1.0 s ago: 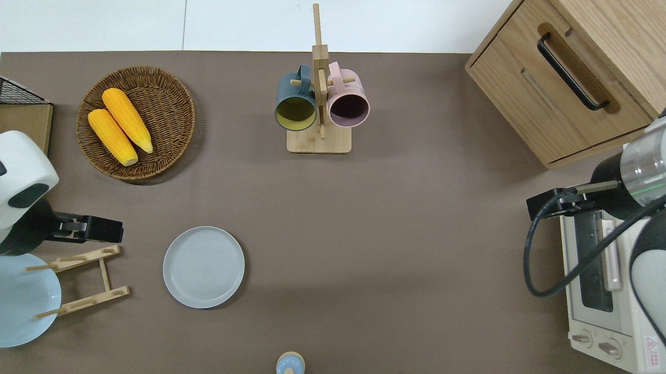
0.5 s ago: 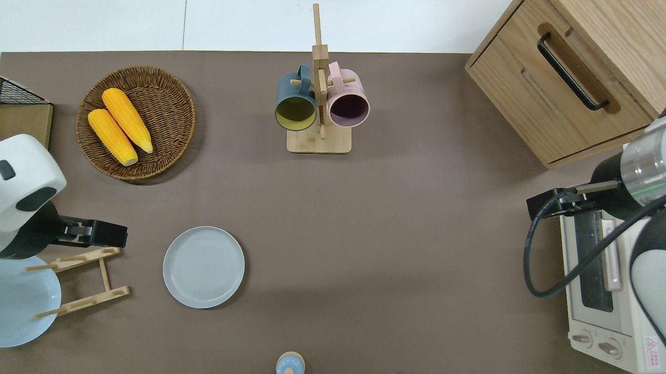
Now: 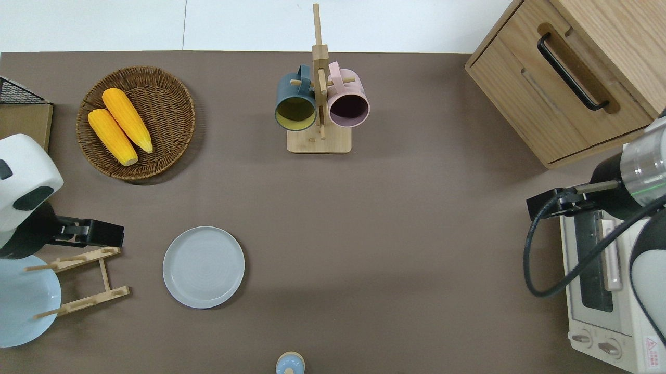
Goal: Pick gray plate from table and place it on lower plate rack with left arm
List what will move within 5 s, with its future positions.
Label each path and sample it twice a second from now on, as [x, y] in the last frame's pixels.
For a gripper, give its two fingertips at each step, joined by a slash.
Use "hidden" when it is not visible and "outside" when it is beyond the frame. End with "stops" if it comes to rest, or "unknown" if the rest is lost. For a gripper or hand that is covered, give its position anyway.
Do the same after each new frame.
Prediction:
left gripper: [124, 235]/[124, 238] [127, 235]/[127, 238] [131, 242]/[131, 245] [136, 258]/[135, 260] [151, 272]/[149, 273] [163, 276]/[158, 276] [170, 275]/[164, 276] [184, 274]/[176, 275] [186, 272]/[178, 273] [183, 271]/[180, 272] [176, 266]/[174, 267]

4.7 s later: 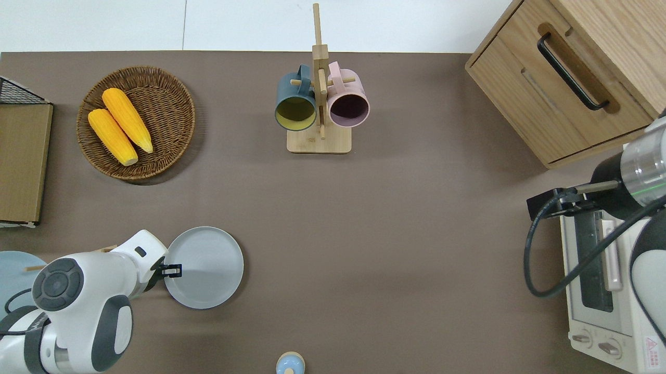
gray plate: [203, 267] [197, 263] [191, 260] [184, 257] [158, 259] [111, 266] [71, 279] hidden hidden hidden hidden
left gripper: [182, 270]/[180, 271] [173, 264]/[170, 265] [163, 259]/[161, 260] [152, 253]/[150, 254] [124, 252]/[123, 253] [87, 252]/[86, 253] [58, 251]/[58, 253] [67, 251]/[67, 253] [75, 250]/[75, 253] [79, 250]/[79, 253] [87, 248]/[83, 253]

